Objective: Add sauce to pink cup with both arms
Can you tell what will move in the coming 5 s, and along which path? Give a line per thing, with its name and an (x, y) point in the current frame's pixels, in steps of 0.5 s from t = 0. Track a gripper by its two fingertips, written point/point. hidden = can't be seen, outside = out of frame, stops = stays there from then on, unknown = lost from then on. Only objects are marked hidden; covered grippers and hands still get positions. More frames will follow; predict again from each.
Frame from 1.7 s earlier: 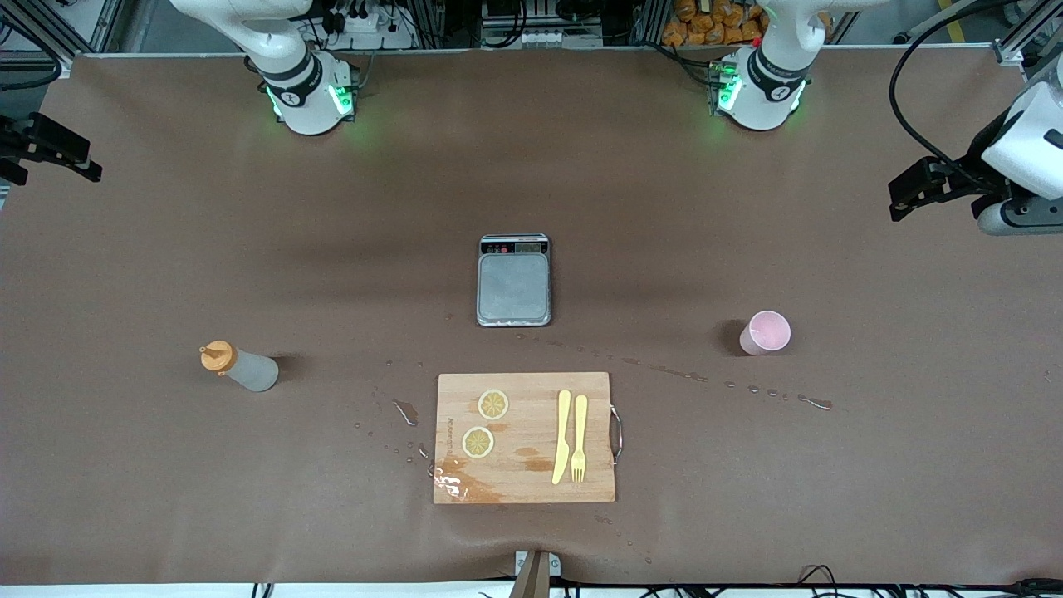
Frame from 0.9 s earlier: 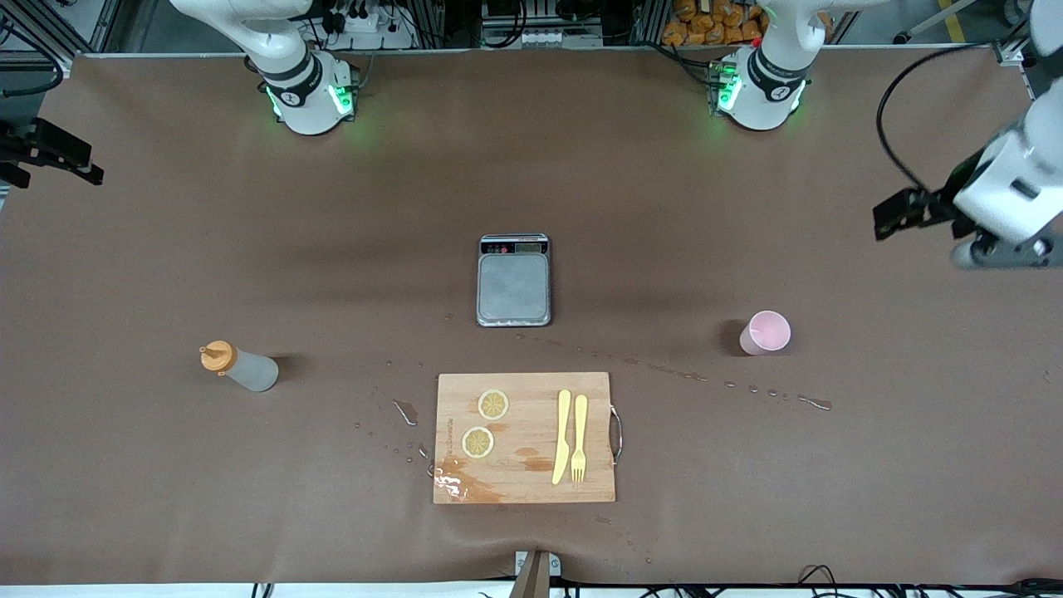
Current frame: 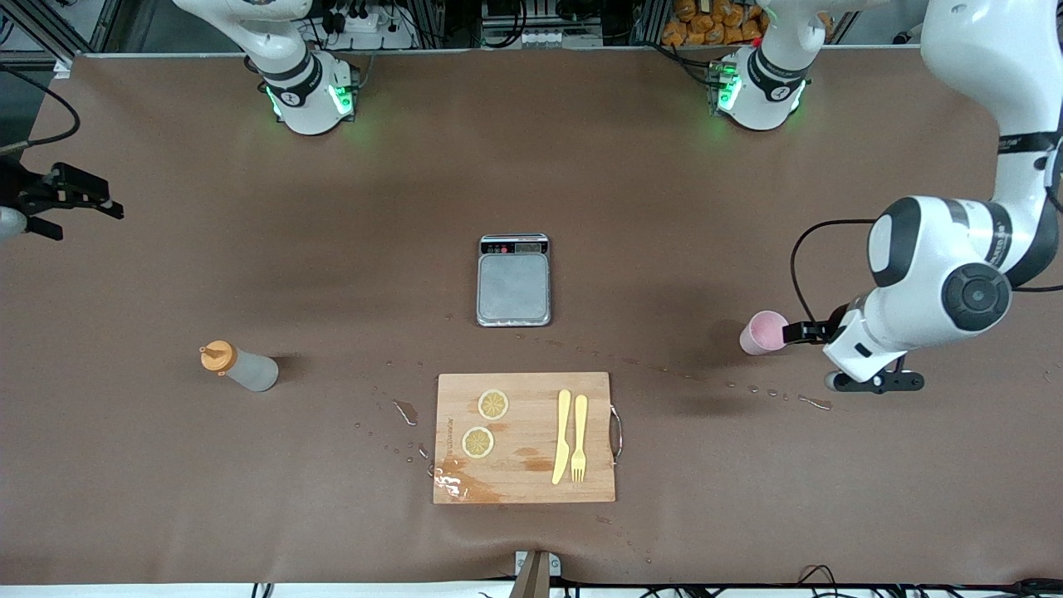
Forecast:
pink cup: (764, 332) (764, 332) (763, 333) (753, 334) (679, 323) (581, 308) (522, 292) (505, 282) stops
robot's left gripper: (791, 339)/(842, 338) (770, 335)/(816, 334) (765, 331)/(802, 330) (770, 335)/(772, 335) (703, 333)/(705, 333) (584, 304)/(586, 304) (530, 285)/(531, 284) (517, 275)/(522, 273) (525, 294)/(561, 279) (651, 278)/(699, 248) (827, 270)/(889, 256)
robot's right gripper: (64, 233)/(120, 214) (55, 254)/(101, 226) (80, 304)/(120, 269) (120, 326)/(150, 286) (155, 354)/(177, 310) (164, 371)/(188, 328) (188, 380)/(209, 338) (196, 385)/(215, 342) (221, 392)/(239, 349) (229, 392)/(246, 348) (243, 384)/(253, 359)

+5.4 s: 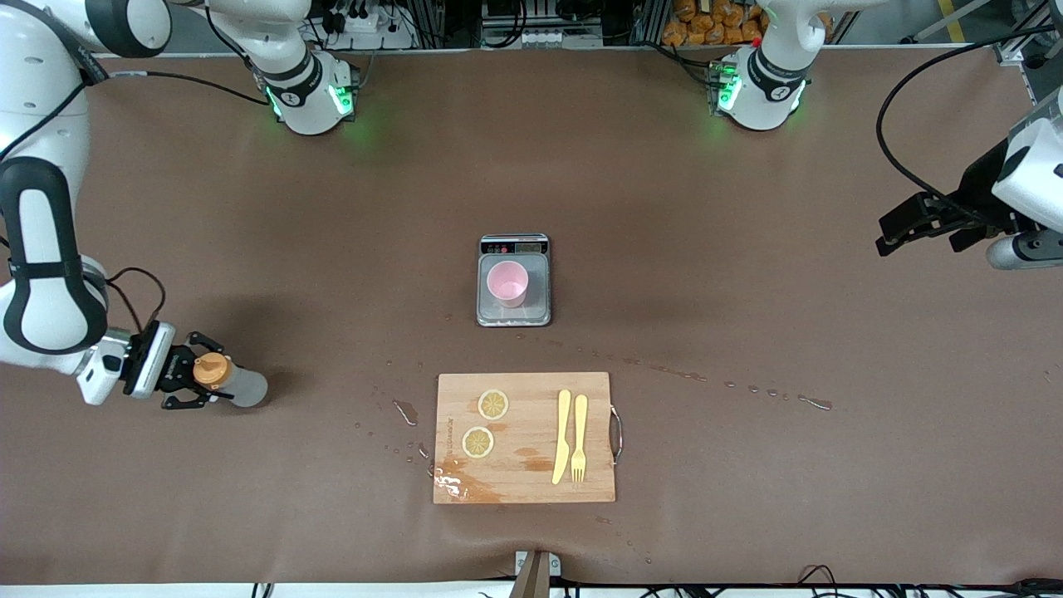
sauce bottle with orange cap: (233, 380) (246, 353) (366, 306) (391, 277) (422, 251) (419, 259) (396, 270) (347, 299) (283, 318) (238, 336) (217, 358)
robot's left gripper: (882, 251)/(949, 246) (881, 236)/(949, 234) (879, 233)/(947, 231) (875, 232)/(942, 230) (874, 232)/(942, 230) (871, 232)/(938, 230) (871, 233)/(937, 231) (874, 234)/(940, 231) (874, 235)/(940, 232) (887, 232)/(956, 228) (889, 229)/(959, 224)
robot's right gripper: (232, 395)/(241, 369) (239, 368)/(239, 342) (346, 322)/(344, 296) (382, 282)/(386, 257) (409, 259)/(409, 237) (403, 268)/(403, 247) (379, 278)/(382, 255) (309, 296)/(321, 273) (245, 308)/(263, 288) (226, 329)/(245, 311) (205, 358)/(223, 340)

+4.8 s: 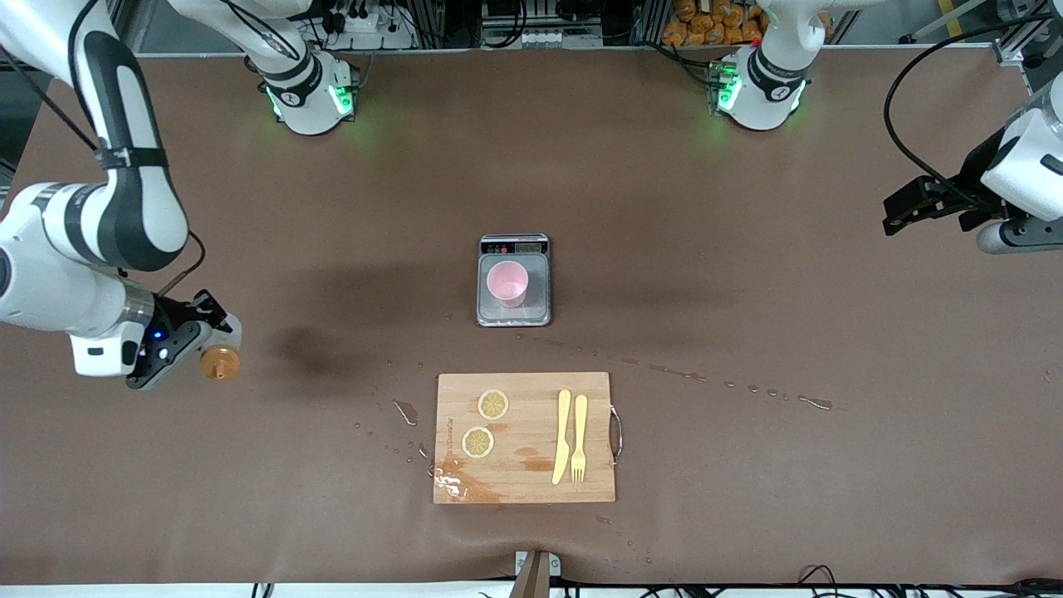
sauce bottle with orange cap: (221, 347) (212, 371) (230, 383) (231, 385) (231, 386) (231, 387) (220, 389) stops
robot's right gripper: (208, 346)/(227, 329) (199, 375)/(216, 356) (223, 390)/(237, 371) (227, 388)/(240, 369) (231, 396)/(244, 376) (227, 394)/(240, 376) (199, 414)/(226, 377) (144, 411)/(177, 367) (117, 382)/(151, 339) (98, 336)/(146, 304) (72, 263)/(133, 255)

